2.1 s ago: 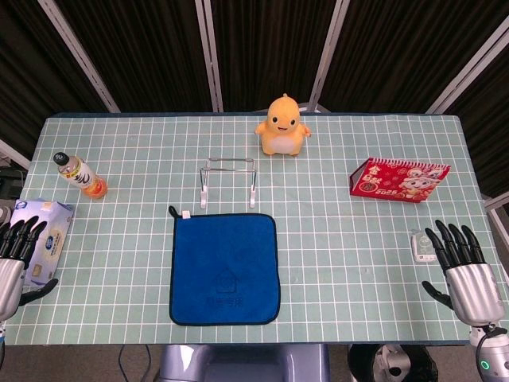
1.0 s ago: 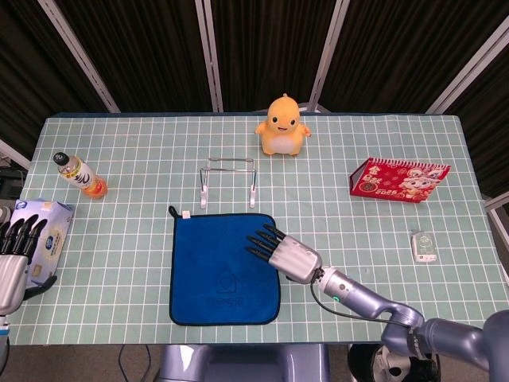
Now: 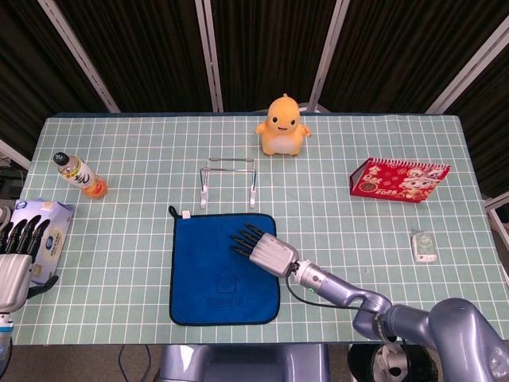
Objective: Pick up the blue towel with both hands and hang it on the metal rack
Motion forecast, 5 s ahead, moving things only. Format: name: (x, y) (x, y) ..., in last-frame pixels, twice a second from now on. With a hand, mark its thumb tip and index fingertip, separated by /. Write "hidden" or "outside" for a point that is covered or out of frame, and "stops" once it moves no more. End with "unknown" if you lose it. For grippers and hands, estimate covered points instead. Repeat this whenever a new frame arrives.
left hand: (58, 277)/(49, 220) (58, 277)/(49, 220) (60, 278)/(52, 221) (60, 277)/(52, 220) (63, 276)/(58, 220) (69, 275)/(66, 219) (143, 262)/(161, 232) (168, 277)/(189, 257) (169, 273)/(189, 254) (174, 270)/(194, 251) (176, 270)/(195, 251)
right hand: (269, 267)/(231, 247) (277, 269)/(238, 247) (275, 268)/(237, 247) (266, 266)/(233, 246) (260, 265)/(236, 248) (257, 265)/(243, 252) (258, 261)/(245, 249) (261, 257)/(247, 245) (262, 258)/(248, 246) stops

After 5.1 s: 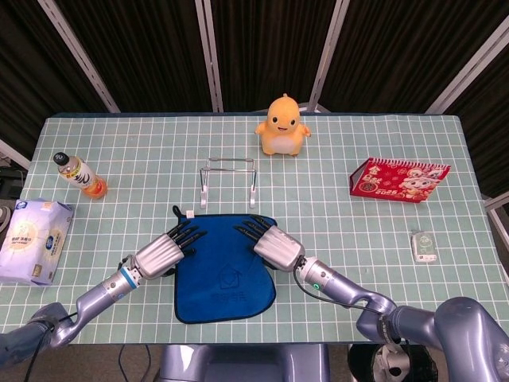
blue towel: (224, 268) (224, 268) (225, 268) (226, 268) (226, 261) (227, 248) (219, 202) (217, 173) (225, 171) (226, 181) (227, 184)
left hand: (177, 270)/(196, 251) (181, 268)/(200, 250) (184, 267)/(201, 251) (187, 266)/(201, 253) (185, 256)/(197, 244) (182, 240)/(192, 227) (180, 189)/(188, 172) (182, 156)/(189, 135) (186, 157)/(192, 136) (184, 165)/(189, 147) (180, 171)/(185, 153)
right hand: (264, 261)/(249, 248) (262, 262)/(247, 249) (263, 261)/(248, 249) (265, 261)/(249, 249) (264, 251)/(249, 238) (263, 235)/(249, 219) (259, 189)/(246, 168) (258, 158)/(246, 135) (264, 154)/(254, 131) (269, 166)/(260, 146) (272, 170)/(263, 152)

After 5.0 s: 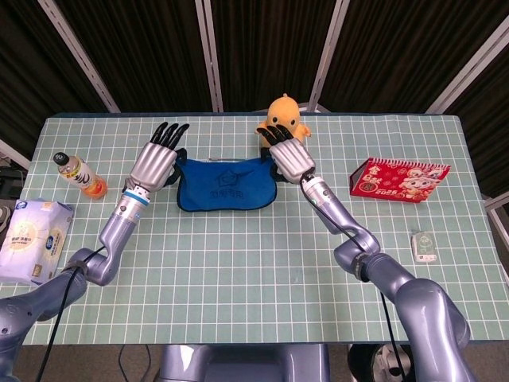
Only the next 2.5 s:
left hand: (180, 171)/(185, 153) (178, 176)/(185, 152) (168, 182)/(186, 140) (155, 188)/(165, 137) (121, 209)/(122, 154) (76, 247)/(64, 189)
right hand: (272, 170)/(263, 152) (271, 175)/(260, 151) (271, 185)/(252, 142) (281, 187)/(263, 143) (323, 205)/(308, 153) (385, 236)/(383, 181)

